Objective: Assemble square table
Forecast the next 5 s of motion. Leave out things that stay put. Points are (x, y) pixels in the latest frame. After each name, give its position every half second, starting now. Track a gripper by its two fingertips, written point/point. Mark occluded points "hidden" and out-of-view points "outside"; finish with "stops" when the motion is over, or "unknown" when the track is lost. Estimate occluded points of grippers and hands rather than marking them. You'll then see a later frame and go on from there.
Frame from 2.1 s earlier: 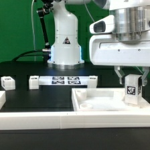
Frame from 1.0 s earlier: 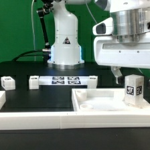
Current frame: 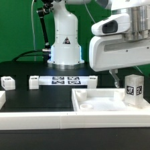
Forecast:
gripper: (123, 86)/(149, 81) (125, 87)/(146, 80) (131, 85)/(140, 82) (129, 85)/(140, 83) (127, 85)/(140, 85) (128, 84)/(139, 86) (128, 84)/(138, 86) (121, 83)/(147, 86) (121, 85)/outside (122, 85)/(149, 83) (123, 86)/(145, 82)

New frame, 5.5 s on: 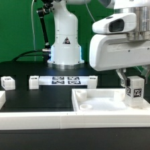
gripper: (129, 85)/(140, 84) (128, 85)/(141, 85) (129, 84)/(140, 85) (130, 84)/(140, 86) (124, 83)/(148, 86) (122, 85)/outside (121, 85)/(149, 82) (123, 86)/(146, 82) (129, 85)/(141, 83) (128, 85)/(141, 84) (127, 85)/(139, 85)

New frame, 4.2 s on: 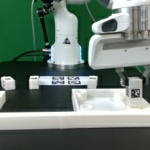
gripper: (128, 85)/(141, 84) (127, 85)/(140, 85) (129, 84)/(139, 86) (132, 84)/(139, 86) (127, 83)/(145, 88) (124, 85)/outside (121, 87)/(149, 85) (123, 87)/(149, 85) (128, 87)/(144, 85) (129, 87)/(142, 86) (128, 86)/(141, 86)

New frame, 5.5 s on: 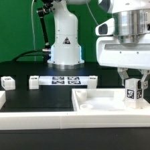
gripper: (130, 86)/(141, 87) (134, 85)/(140, 88) (130, 85)/(144, 89) (125, 85)/outside (124, 86)/outside (124, 87)/outside (125, 87)/(148, 84) (131, 87)/(142, 85) (129, 86)/(142, 86) (129, 85)/(141, 86) (132, 84)/(141, 87)

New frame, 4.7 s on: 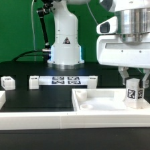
white table leg with tags: (135, 94) (135, 94) (135, 94) (135, 94) (135, 94) (135, 94) (134, 94) (132, 94) (126, 94) (123, 93) (124, 93)
white square tabletop: (106, 103) (106, 103) (106, 103) (106, 103) (106, 103) (106, 103) (106, 103) (105, 102) (101, 102) (100, 101) (100, 101)
gripper: (131, 85)/(142, 86) (132, 85)/(142, 87) (124, 84)/outside (120, 86)/(149, 85) (121, 87)/(148, 85) (123, 88)/(145, 84) (128, 87)/(140, 85) (127, 86)/(140, 86) (121, 85)/(133, 87) (113, 84)/(137, 88) (110, 71)/(139, 72)

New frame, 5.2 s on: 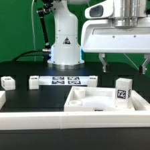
gripper: (110, 71)/(139, 72) (110, 72)/(139, 73) (99, 70)/(126, 70) (99, 70)/(126, 70) (86, 72)/(110, 72) (83, 72)/(105, 72) (79, 74)/(99, 74) (78, 74)/(98, 75) (79, 74)/(99, 74) (79, 74)/(99, 74) (78, 75)/(98, 75)

